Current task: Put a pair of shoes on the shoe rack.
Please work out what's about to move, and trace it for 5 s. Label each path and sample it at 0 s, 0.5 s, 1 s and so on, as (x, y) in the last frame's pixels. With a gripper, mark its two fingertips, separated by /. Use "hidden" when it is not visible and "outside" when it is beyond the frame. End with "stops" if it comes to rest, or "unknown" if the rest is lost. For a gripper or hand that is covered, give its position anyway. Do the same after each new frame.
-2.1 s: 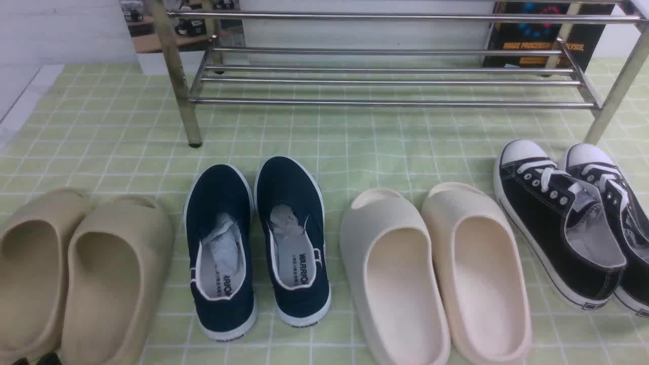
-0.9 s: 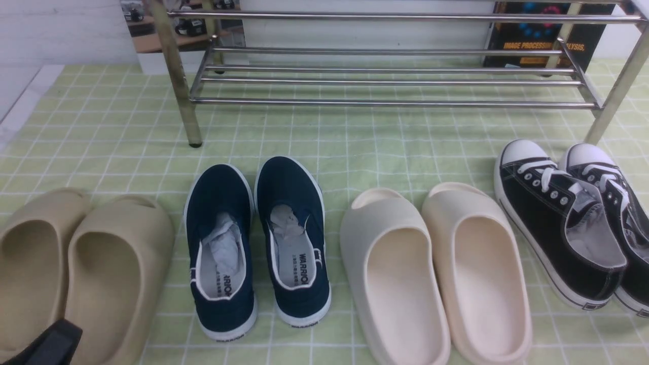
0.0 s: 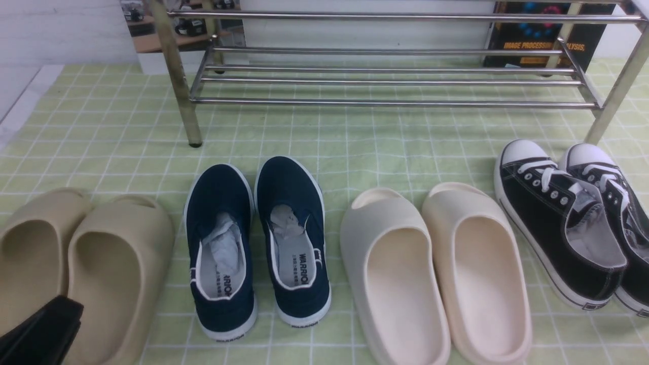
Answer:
navy slip-on shoe: (221, 250) (221, 250) (221, 250) (218, 251) (214, 253) (236, 168) (257, 108) (269, 82) (270, 66) (270, 69) (270, 75)
robot's left gripper: (59, 319)/(57, 303) outside (109, 306)/(109, 306) (189, 267)/(225, 259) (209, 286)/(212, 285) (205, 170)/(207, 170) (242, 122)/(244, 121) (266, 98)/(268, 97) (261, 75)/(263, 75) (235, 57)/(255, 54) outside

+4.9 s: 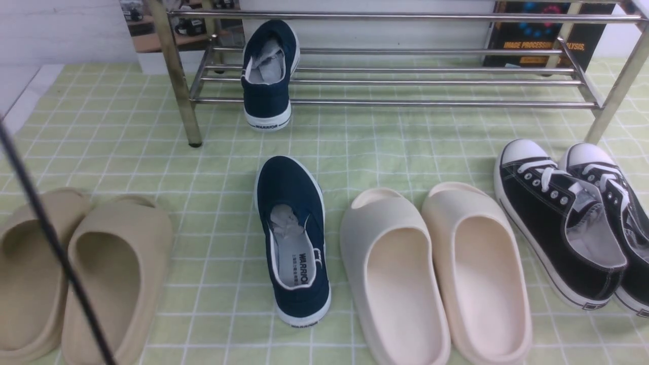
navy slip-on shoe: (293, 240) (293, 240) (293, 240) (293, 240) (300, 211) (312, 162) (323, 114) (325, 81) (327, 73) (327, 78) (327, 82)
robot's left gripper: outside (214, 63)/(214, 63) (230, 268)/(230, 268) (262, 263)/(294, 262) (286, 285)/(295, 285) (290, 156)/(291, 156) (312, 145)/(313, 145) (317, 108)/(317, 107) (322, 99)/(323, 99) (307, 76)/(329, 70) (297, 75)/(297, 75)

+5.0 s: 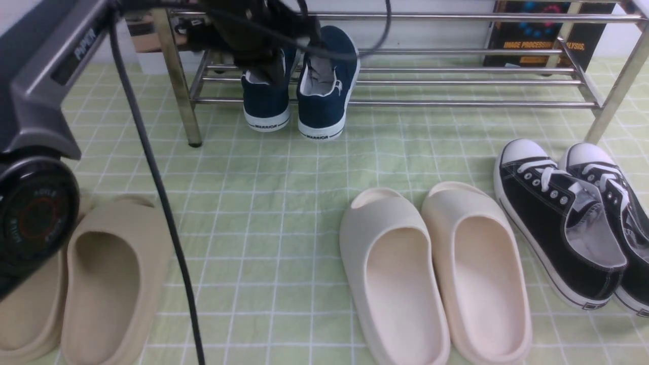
robot's left gripper: (297, 75)/(297, 75) (339, 106)/(339, 106) (322, 77)/(322, 77) outside (16, 163)/(16, 163) (28, 241)/(28, 241) (14, 235)/(14, 235) (21, 342)/(21, 342) (50, 348)/(50, 348) (51, 361)/(51, 361) (39, 359)/(39, 359)

